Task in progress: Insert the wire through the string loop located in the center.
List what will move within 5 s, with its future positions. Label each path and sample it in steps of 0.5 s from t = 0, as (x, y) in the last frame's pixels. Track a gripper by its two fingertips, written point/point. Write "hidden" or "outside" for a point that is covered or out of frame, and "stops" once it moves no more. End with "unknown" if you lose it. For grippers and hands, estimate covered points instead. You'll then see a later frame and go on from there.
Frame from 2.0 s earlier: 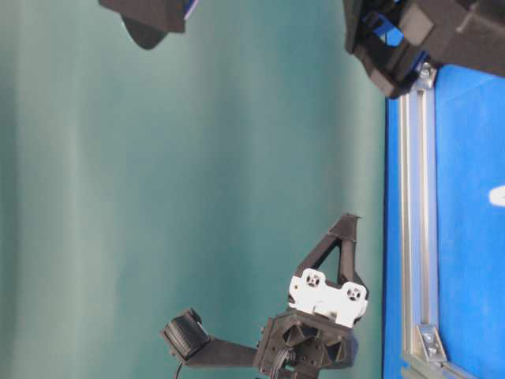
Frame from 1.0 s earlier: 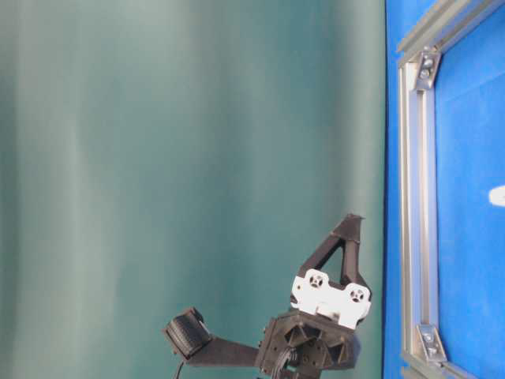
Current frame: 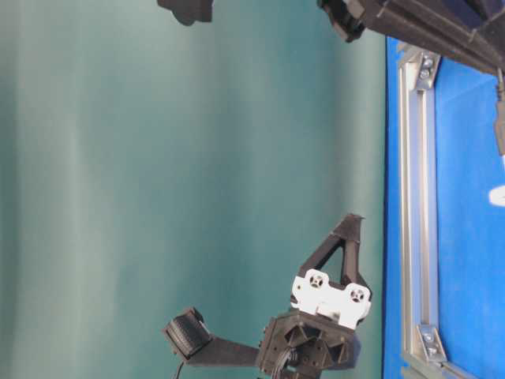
left gripper: (353, 216)/(359, 217) (353, 216)/(359, 217) (353, 216)/(359, 217) (353, 216)/(359, 217) (353, 216)/(359, 217) (353, 216)/(359, 217) (359, 224)/(365, 226) (395, 243)/(403, 246) (439, 263)/(450, 268) (460, 272)/(482, 285) (458, 261)/(495, 291)
right gripper: (499, 72)/(503, 69) (501, 71)/(503, 68) (502, 71)/(503, 68) (502, 71)/(503, 68) (503, 102)/(503, 99) (503, 171)/(503, 168) (503, 182)/(503, 179) stops

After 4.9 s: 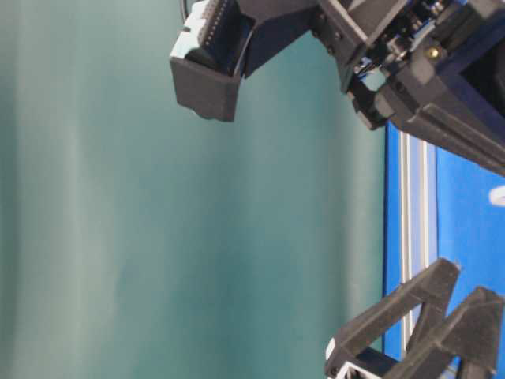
left gripper: (450, 264)/(492, 295) (485, 253)/(503, 280) (503, 250)/(503, 276) (503, 249)/(503, 276) (503, 252)/(503, 274) (503, 260)/(503, 268) (503, 262)/(503, 267) (503, 262)/(503, 267) outside outside outside
right gripper: (503, 182)/(503, 179) (503, 182)/(503, 179) (503, 182)/(503, 179) (503, 182)/(503, 179) (503, 182)/(503, 179) (503, 182)/(503, 179) (503, 184)/(503, 167) (503, 186)/(503, 145) (502, 174)/(503, 131) (494, 172)/(503, 126) (494, 173)/(503, 126)

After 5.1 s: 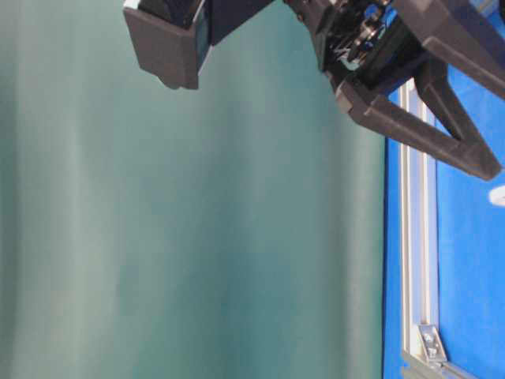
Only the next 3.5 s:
right gripper: (494, 173)/(503, 126) (478, 169)/(503, 124) (458, 165)/(502, 120) (378, 155)/(429, 111) (345, 147)/(384, 102) stops

